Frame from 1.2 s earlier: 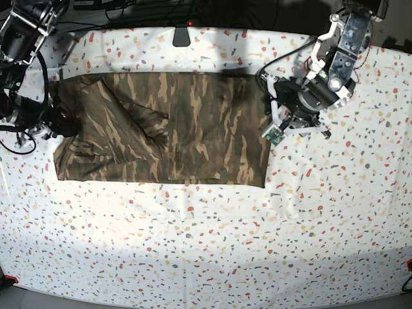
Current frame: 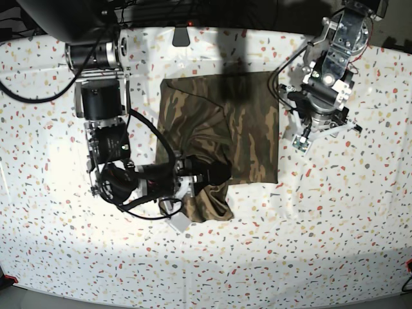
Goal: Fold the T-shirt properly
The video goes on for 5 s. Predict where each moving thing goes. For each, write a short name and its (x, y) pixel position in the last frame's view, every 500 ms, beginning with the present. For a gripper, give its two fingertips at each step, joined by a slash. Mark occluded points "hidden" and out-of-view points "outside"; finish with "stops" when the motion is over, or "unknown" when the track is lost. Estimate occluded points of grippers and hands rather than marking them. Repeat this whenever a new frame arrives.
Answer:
camouflage T-shirt: (218, 137) (222, 133) (225, 131) (227, 131) (228, 132) stops
robot's left gripper: (321, 129)/(308, 122) (321, 129)/(308, 122) (322, 129)/(309, 122) (331, 134)/(319, 127) (330, 138)/(318, 131) (373, 155)/(360, 150) (388, 173)/(375, 168) (338, 189)/(321, 184) (284, 111)/(270, 107) (284, 128)/(268, 122) (263, 66)/(248, 61)
robot's right gripper: (223, 185)/(223, 185) (264, 158)/(264, 159) (284, 155)/(278, 161) (298, 159)/(292, 165) (287, 115)/(281, 125) (292, 118)/(286, 129) (314, 167)/(308, 184) (221, 220)/(210, 232) (210, 175)/(200, 183) (219, 213)/(208, 222) (226, 176)/(216, 185)

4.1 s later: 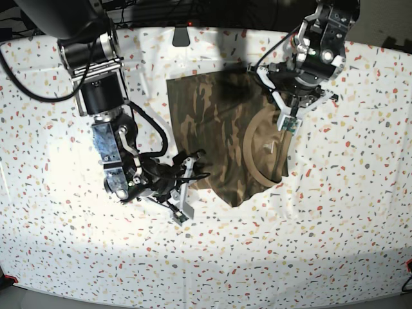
camouflage T-shirt: (230, 132) (230, 132) (231, 131) (231, 132) (232, 152) (227, 153) (219, 145) (219, 143) stops
robot's left gripper: (285, 105)/(271, 100) (279, 123)/(263, 118) (262, 65)/(247, 59) (240, 64)/(227, 61) (256, 109)/(244, 104) (279, 125)/(267, 119) (281, 125)/(268, 120) (291, 117)/(278, 112) (327, 111)/(313, 104) (374, 80)/(361, 72) (393, 31)/(380, 23)
robot's right gripper: (210, 179)/(199, 188) (224, 207)/(213, 216) (232, 189)/(221, 198) (223, 224)/(212, 233) (195, 179)/(185, 186) (183, 139)/(174, 147) (189, 124)/(180, 133) (185, 139)/(175, 148) (163, 139)/(153, 148) (96, 81)/(84, 87) (95, 16)/(84, 20)

